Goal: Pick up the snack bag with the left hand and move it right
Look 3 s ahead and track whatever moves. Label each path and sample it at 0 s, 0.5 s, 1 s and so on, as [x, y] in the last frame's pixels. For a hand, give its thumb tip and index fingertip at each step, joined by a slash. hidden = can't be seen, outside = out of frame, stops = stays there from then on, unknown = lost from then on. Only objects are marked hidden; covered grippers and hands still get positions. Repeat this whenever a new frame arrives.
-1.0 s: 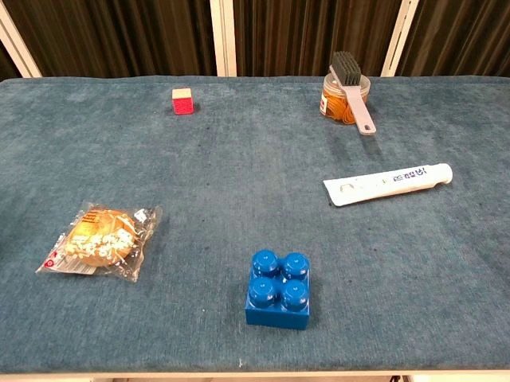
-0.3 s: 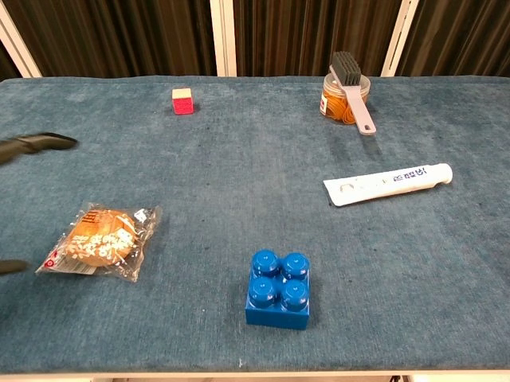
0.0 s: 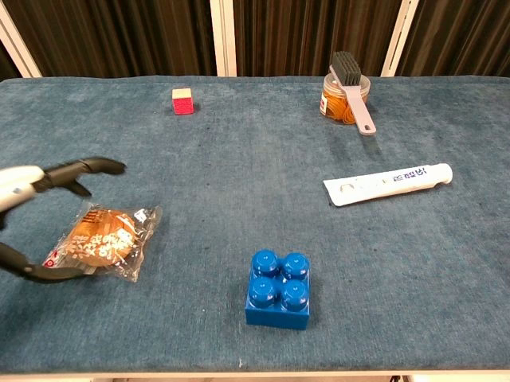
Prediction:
wrapped bun snack bag: [102, 241] [96, 240] [128, 194] [222, 190] [271, 213] [280, 220] [280, 220]
left robot hand: [82, 272]/[124, 169] [105, 247]/[124, 199] [148, 190]/[153, 165] [243, 188]/[248, 162] [289, 218]/[305, 175] [280, 232]/[324, 125] outside

